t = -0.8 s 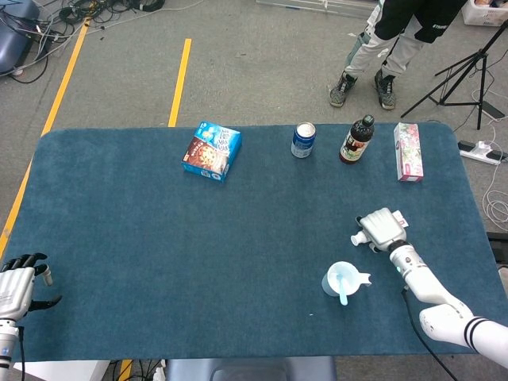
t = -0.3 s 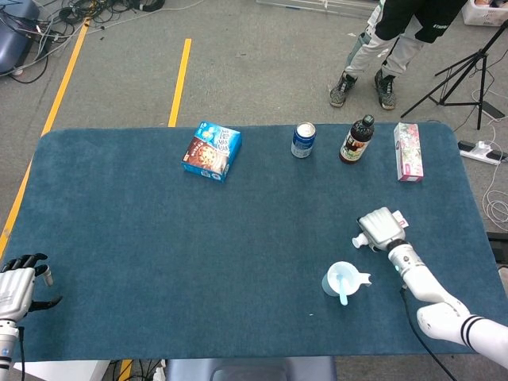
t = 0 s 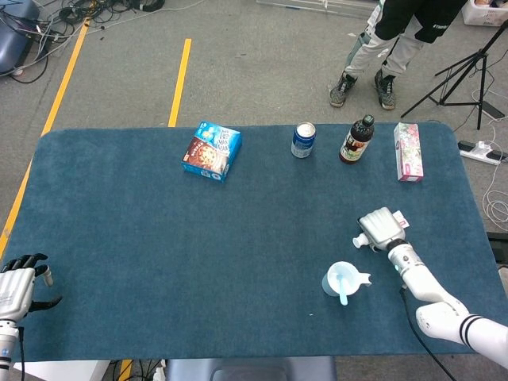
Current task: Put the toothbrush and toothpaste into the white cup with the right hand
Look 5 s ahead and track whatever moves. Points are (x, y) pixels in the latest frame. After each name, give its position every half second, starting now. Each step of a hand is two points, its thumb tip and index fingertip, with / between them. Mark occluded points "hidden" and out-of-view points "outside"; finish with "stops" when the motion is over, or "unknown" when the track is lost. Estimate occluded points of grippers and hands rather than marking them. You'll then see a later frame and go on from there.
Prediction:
white toothpaste tube: (381, 229) (380, 229) (379, 227) (379, 226) (380, 224) (378, 222) (378, 222) (380, 231) (372, 257) (364, 274) (359, 279)
right robot hand: (370, 244)/(363, 228) (371, 243)/(364, 226) (372, 241)/(366, 225) (375, 238)/(371, 221) (377, 235)/(373, 219) (378, 233)/(375, 218) (380, 233)/(377, 217) (382, 243)/(380, 224) (377, 269)/(373, 250) (369, 287)/(363, 267) (364, 290)/(359, 271)

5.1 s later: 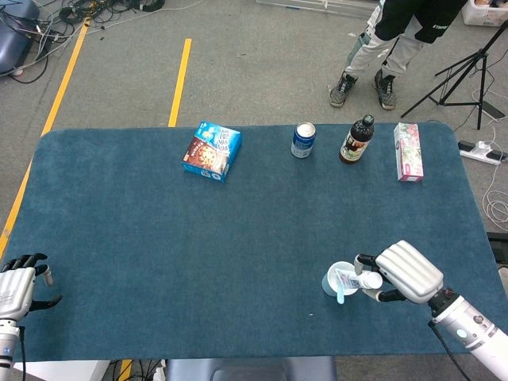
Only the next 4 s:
white toothpaste tube: (359, 279) (356, 279) (352, 279) (348, 279) (345, 280) stops
right robot hand: (364, 290)/(358, 271) (360, 290)/(355, 271) (356, 289)/(349, 270) (353, 289)/(343, 269) (351, 291)/(333, 265) (351, 292)/(326, 253) (355, 291)/(327, 241) (375, 291)/(347, 240) (404, 275)/(391, 223)

